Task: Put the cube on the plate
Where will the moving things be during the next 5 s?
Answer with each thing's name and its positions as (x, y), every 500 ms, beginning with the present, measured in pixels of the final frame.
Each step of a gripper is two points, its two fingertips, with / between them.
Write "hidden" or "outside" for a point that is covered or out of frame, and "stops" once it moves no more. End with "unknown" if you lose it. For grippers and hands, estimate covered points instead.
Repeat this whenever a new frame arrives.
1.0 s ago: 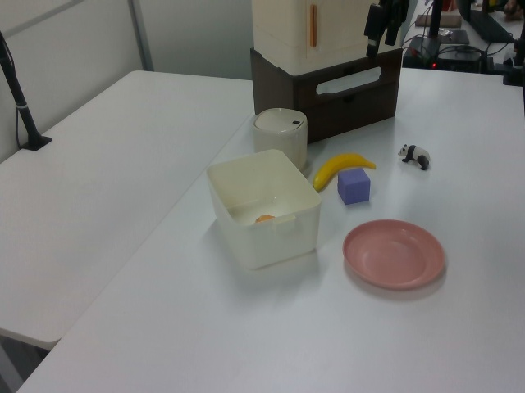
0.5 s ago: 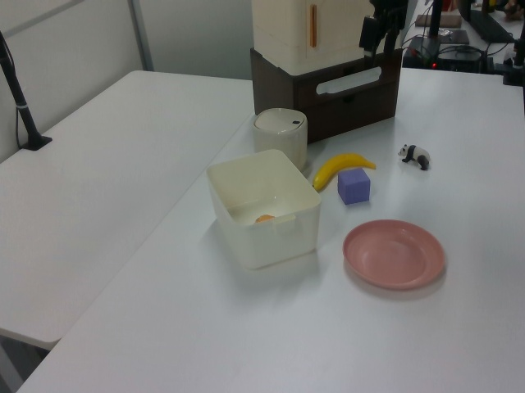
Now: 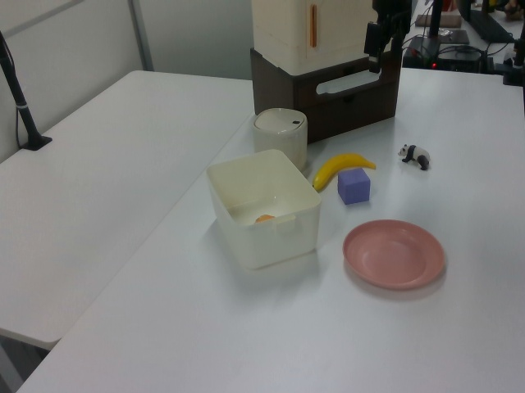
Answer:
purple cube: (354, 186) (354, 186) (354, 186) (354, 186) (354, 186) (354, 186) (351, 183) (347, 182) (343, 178) (344, 169) (358, 191)
gripper: (396, 58)/(376, 72) (397, 76)/(378, 92) (384, 115)/(370, 136) (378, 142)/(369, 167) (371, 157)/(367, 184) (369, 164)/(372, 190) (371, 176)/(372, 189) (371, 180)/(371, 184) (368, 179)/(368, 180) (367, 167)/(367, 168) (384, 188)/(384, 190)

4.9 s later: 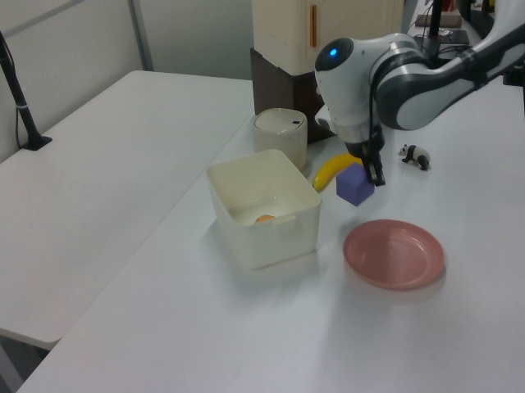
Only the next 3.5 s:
purple cube: (355, 184) (369, 218) (382, 249) (380, 254) stops
gripper: (380, 181)/(380, 183) (395, 215)/(396, 217) (399, 210)/(406, 232) (390, 186)/(397, 221) (387, 103)/(379, 130) (404, 32)/(388, 49) (432, 10)/(418, 21) (419, 28)/(403, 39)

